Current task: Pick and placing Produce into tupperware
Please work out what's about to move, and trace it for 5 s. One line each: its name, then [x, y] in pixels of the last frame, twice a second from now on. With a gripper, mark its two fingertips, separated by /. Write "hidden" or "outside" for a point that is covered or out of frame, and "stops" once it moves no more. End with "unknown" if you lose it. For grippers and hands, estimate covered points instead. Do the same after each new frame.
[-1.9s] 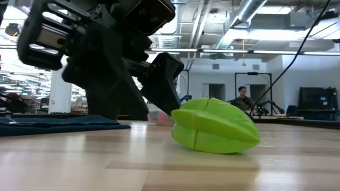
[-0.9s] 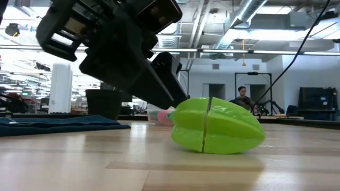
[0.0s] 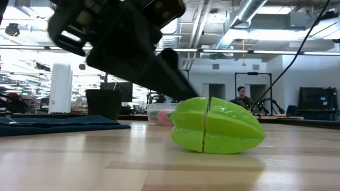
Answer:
green toy starfruit: [217, 126] [228, 127] [240, 128] [250, 127] [256, 117] [262, 106] [263, 94] [243, 79] [216, 75] [187, 86] [175, 91]
robot's left gripper: [199, 102]/[179, 95] [232, 138]/[217, 143] [253, 115]/[241, 115] [246, 122]/[236, 126] [245, 122]/[239, 124] [247, 115]/[250, 117] [258, 93]/[265, 94] [247, 77]/[256, 78] [214, 70]/[219, 72] [189, 84]/[195, 85] [171, 88]/[177, 91]

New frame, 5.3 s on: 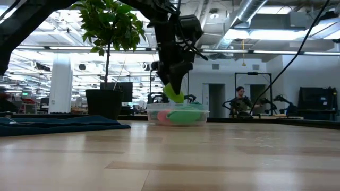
green toy starfruit: [173, 93] [172, 100] [173, 103] [169, 107] stops
robot's left gripper: [171, 90]/[178, 93] [169, 99]/[176, 102] [171, 100]/[179, 101] [171, 100]/[180, 101] [191, 55]/[199, 46] [194, 5]/outside [180, 9]/outside [156, 11]/outside [155, 0]/outside outside outside

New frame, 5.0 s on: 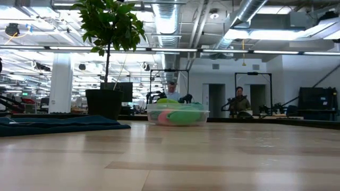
robot's right gripper: outside outside outside outside outside/[282, 0] [284, 6]/[279, 14] [280, 10]/[274, 17] [276, 22]/[271, 28] [267, 45]/[264, 50] [271, 45]/[267, 50] [271, 45]/[267, 50]

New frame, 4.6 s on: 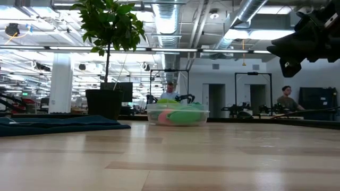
robot's left gripper: outside outside outside outside [95, 10]/outside [91, 12]/outside [92, 25]/[77, 12] [89, 21]/[74, 10] [87, 23]/[72, 16] [91, 43]/[75, 41] [91, 44]/[77, 42]

